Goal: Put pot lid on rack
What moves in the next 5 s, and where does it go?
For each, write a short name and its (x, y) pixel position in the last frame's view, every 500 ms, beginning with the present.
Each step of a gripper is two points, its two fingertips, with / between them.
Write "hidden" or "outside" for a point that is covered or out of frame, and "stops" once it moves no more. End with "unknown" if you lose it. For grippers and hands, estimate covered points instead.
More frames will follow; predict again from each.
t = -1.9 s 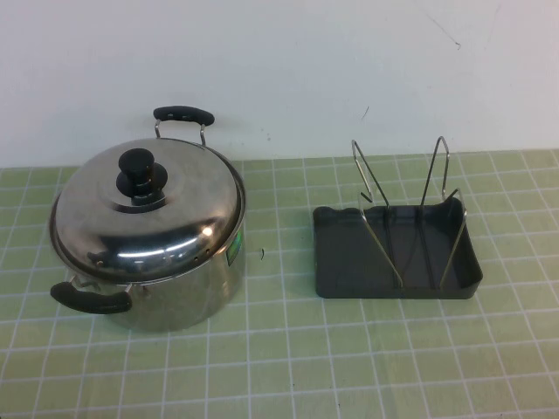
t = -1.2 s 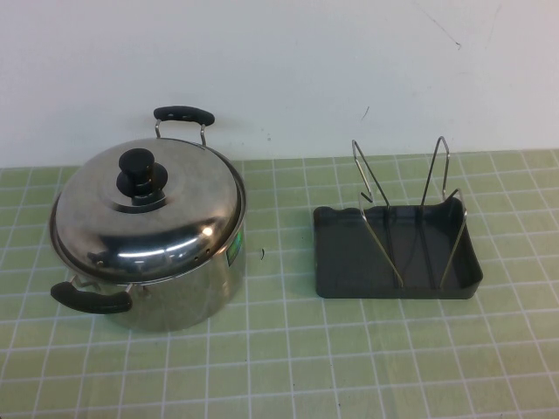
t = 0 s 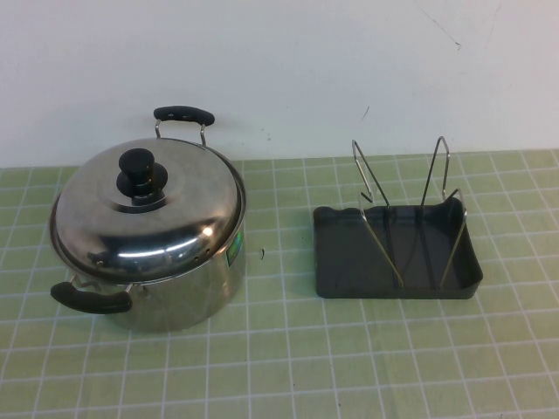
steel pot lid with black knob: (146, 208) (146, 208) (146, 208) (146, 208) (146, 208) (146, 208) (166, 160) (192, 101) (317, 119) (422, 150) (464, 124)
robot's left gripper: outside outside outside outside (68, 158)/(117, 166) (126, 139)/(171, 146) (152, 152)/(177, 156) (122, 10)/(153, 14) outside outside/(478, 24) (410, 26)/(497, 93)
robot's right gripper: outside outside outside outside outside outside outside outside outside outside/(553, 129) (549, 107)/(544, 106)

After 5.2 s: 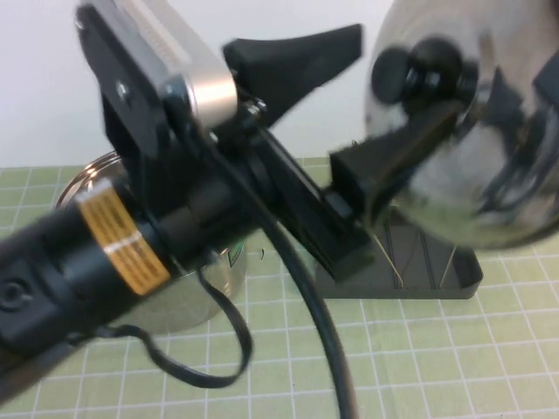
steel pot lid with black knob: (479, 105) (448, 130) (417, 155) (401, 173) (407, 182) stops
robot's left gripper: (356, 29)/(443, 84) (155, 120)/(156, 120) (130, 187)/(131, 187) (141, 213)/(142, 213) (111, 223)/(112, 223) outside outside outside (3, 345)/(4, 345) outside/(0, 340) outside
robot's right gripper: outside (440, 24)/(445, 20) (369, 128)/(374, 125) (361, 169)/(366, 167) (401, 140)/(435, 128) (530, 42)/(532, 39) outside outside outside outside outside

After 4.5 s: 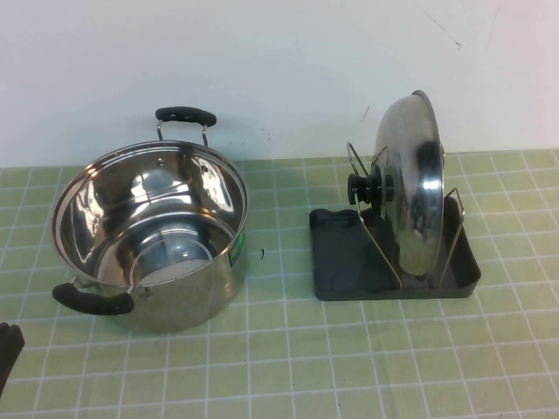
robot's left gripper: outside/(0, 340) outside outside outside outside stops

